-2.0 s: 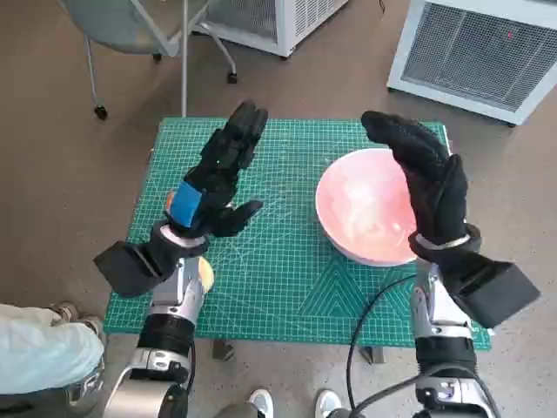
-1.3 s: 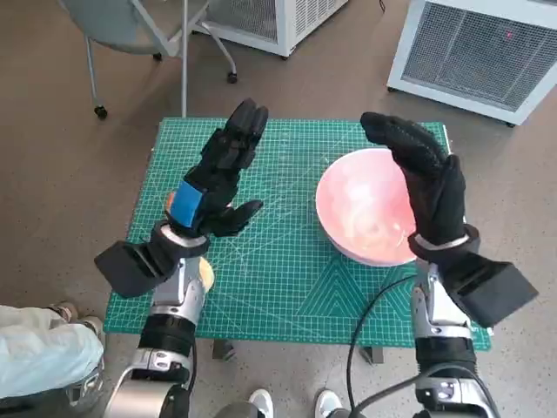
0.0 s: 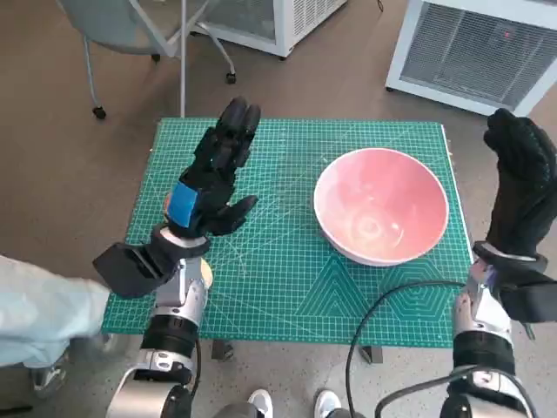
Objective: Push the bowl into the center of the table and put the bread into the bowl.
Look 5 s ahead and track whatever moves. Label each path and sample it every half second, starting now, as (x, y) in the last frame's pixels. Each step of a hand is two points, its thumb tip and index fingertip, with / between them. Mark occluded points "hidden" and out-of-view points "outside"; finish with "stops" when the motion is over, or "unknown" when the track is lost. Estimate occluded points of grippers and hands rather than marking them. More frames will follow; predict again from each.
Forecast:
pink bowl: (383, 207) (383, 207) (383, 207) (368, 210) (348, 212) (329, 213) (312, 212) stops
left robot hand: (256, 199)/(256, 108) (252, 197)/(250, 107) (249, 198)/(247, 108) (242, 199)/(239, 105) (233, 204)/(227, 110) (226, 207)/(218, 114) (222, 208)/(209, 116) (223, 209)/(210, 119) (232, 208)/(219, 118) (245, 202)/(235, 108) (249, 202)/(244, 105)
right robot hand: (554, 161)/(495, 114) (555, 185)/(526, 149) (524, 177)/(487, 155) (491, 172)/(452, 157) (467, 164)/(426, 152) (445, 156)/(405, 147) (426, 148)/(386, 141) (428, 138)/(387, 132) (433, 112)/(386, 100) (438, 144)/(368, 111) (440, 154)/(363, 115)

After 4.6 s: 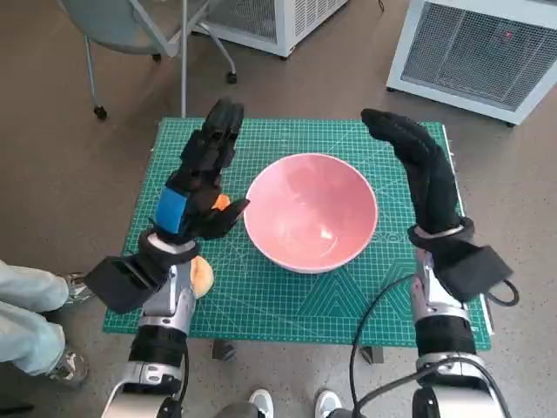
oblong bread loaf: (198, 211) (198, 211) (198, 211) (198, 211) (198, 211) (198, 211) (198, 211) (198, 211) (201, 207) (203, 185) (220, 145)
left robot hand: (247, 201)/(238, 106) (250, 203)/(246, 104) (253, 204)/(253, 102) (222, 198)/(228, 106) (182, 192)/(190, 122) (189, 206)/(198, 150) (192, 218)/(202, 164) (196, 229)/(205, 179) (196, 223)/(209, 175) (192, 200)/(214, 157) (201, 163)/(233, 119)
right robot hand: (440, 151)/(365, 113) (440, 154)/(362, 115) (440, 158)/(360, 117) (441, 160)/(358, 116) (438, 163)/(356, 119) (434, 162)/(354, 120) (437, 163)/(357, 121) (439, 164)/(359, 121) (438, 167)/(358, 125) stops

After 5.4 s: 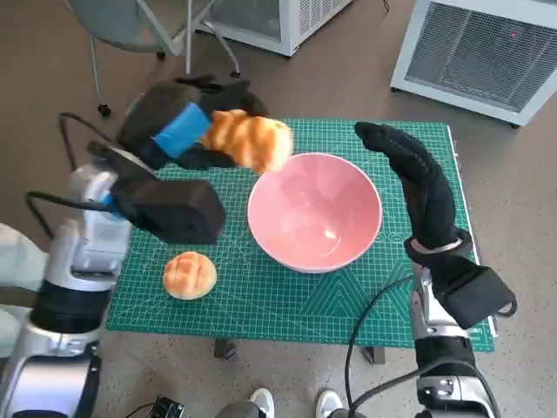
oblong bread loaf: (247, 139) (315, 176) (327, 197) (319, 206) (302, 224) (303, 223) (309, 215) (314, 210) stops
left robot hand: (231, 162)/(262, 112) (293, 189)/(333, 152) (306, 207)/(346, 177) (300, 213)/(335, 185) (278, 208)/(329, 147) (236, 232)/(287, 160) (188, 262)/(236, 185) (153, 288)/(197, 209) (163, 298)/(207, 226) (172, 300)/(214, 244) (180, 297)/(220, 249)
right robot hand: (437, 169)/(358, 127) (438, 170)/(359, 129) (445, 175)/(364, 131) (449, 176)/(367, 130) (439, 172)/(363, 129) (432, 168)/(356, 128) (426, 164)/(348, 126) (421, 161)/(341, 126) (420, 161)/(338, 127) (422, 163)/(339, 128) (427, 164)/(343, 128)

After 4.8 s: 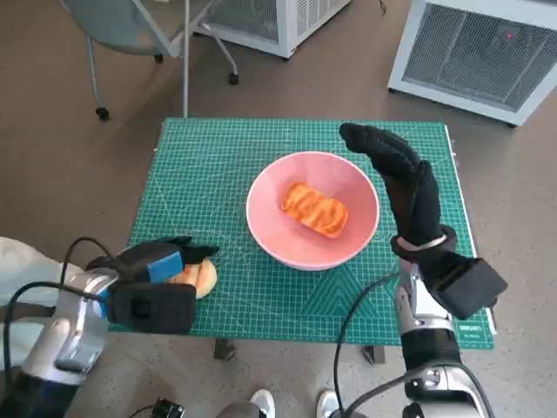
round bread bun: (187, 277) (192, 273) (196, 265) (195, 267) (193, 219) (255, 199) (307, 185) (317, 195) (311, 200) (299, 218) (294, 231)
left robot hand: (178, 299)/(218, 250) (183, 293)/(223, 247) (187, 286)/(220, 252) (189, 288)/(221, 257) (177, 238)/(218, 205) (238, 218)/(283, 186) (290, 205)/(338, 174) (303, 216)/(347, 186) (294, 222)/(345, 184) (287, 227)/(346, 174) (285, 230)/(346, 159)
right robot hand: (426, 163)/(342, 127) (429, 165)/(345, 129) (431, 167)/(347, 131) (431, 167)/(348, 131) (437, 164)/(352, 128) (440, 165)/(355, 128) (444, 166)/(359, 129) (453, 170)/(367, 129) (455, 172)/(369, 130) (456, 171)/(371, 128) (459, 168)/(373, 125)

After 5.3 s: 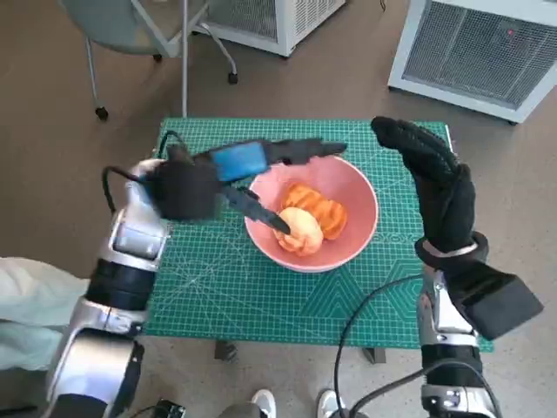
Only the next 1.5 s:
left robot hand: (288, 231)/(346, 147) (283, 209)/(319, 120) (277, 188)/(293, 92) (273, 171)/(272, 70)
right robot hand: (464, 166)/(375, 121) (474, 161)/(383, 113) (484, 155)/(390, 105) (492, 151)/(396, 99)

